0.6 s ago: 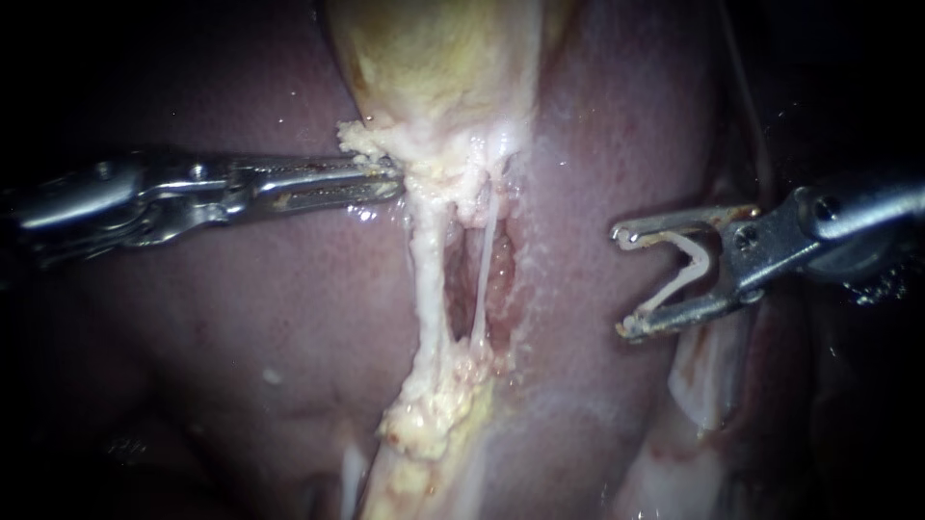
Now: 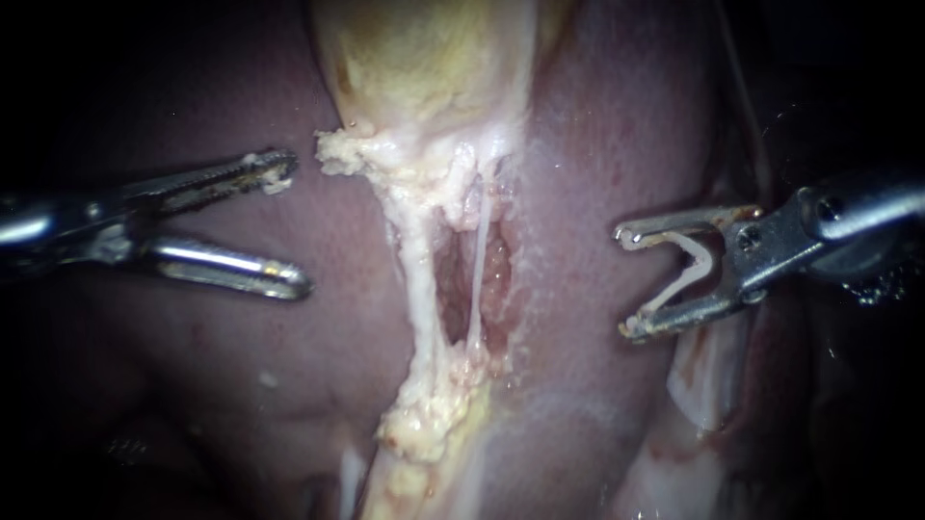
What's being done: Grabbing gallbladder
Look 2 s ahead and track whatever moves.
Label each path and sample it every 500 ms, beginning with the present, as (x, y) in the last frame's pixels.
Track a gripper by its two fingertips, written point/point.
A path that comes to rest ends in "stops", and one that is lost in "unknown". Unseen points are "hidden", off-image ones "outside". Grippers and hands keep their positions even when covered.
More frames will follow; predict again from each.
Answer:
yellow-green gallbladder: (426, 78) (428, 78) (435, 77) (417, 75) (393, 72)
left gripper: (293, 165)/(309, 287) (335, 108)/(356, 217) (371, 135)/(388, 169) (340, 125)/(353, 143) (292, 107)/(302, 124)

